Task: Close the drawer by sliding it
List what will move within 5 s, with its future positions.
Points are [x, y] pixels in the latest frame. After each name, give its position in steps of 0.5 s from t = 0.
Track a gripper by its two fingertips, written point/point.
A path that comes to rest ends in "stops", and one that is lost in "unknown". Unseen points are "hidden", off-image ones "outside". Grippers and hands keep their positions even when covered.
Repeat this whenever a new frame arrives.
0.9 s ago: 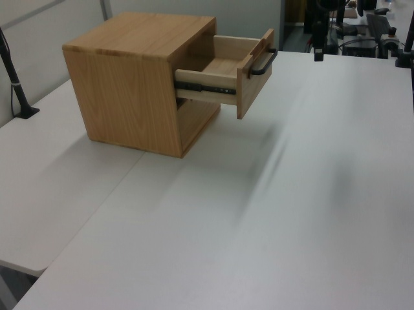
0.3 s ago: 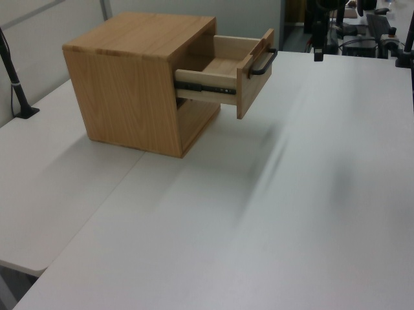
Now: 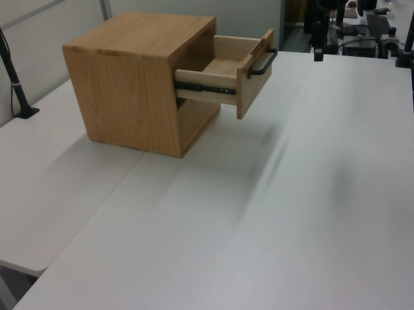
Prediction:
wooden drawer with black handle: [219, 69] [219, 69] [219, 69] [219, 69] [219, 69] [219, 69] [209, 68] [184, 65] [165, 62] [162, 61] [162, 61]
gripper: [322, 47]/[318, 61] [318, 45]/[310, 58] [316, 44]/[306, 56] [313, 51]/[308, 57] [309, 60]/[309, 61] [289, 74]/[289, 74] [267, 78]/[267, 78] [237, 77]/[237, 77] [212, 69]/[212, 70] [206, 67]/[206, 67] [226, 78]/[226, 78]

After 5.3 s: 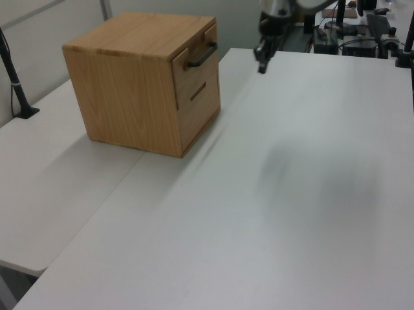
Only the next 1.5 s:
gripper: [260, 73]/[260, 74] [307, 59]/[306, 59] [318, 51]/[311, 58] [324, 46]/[315, 59]

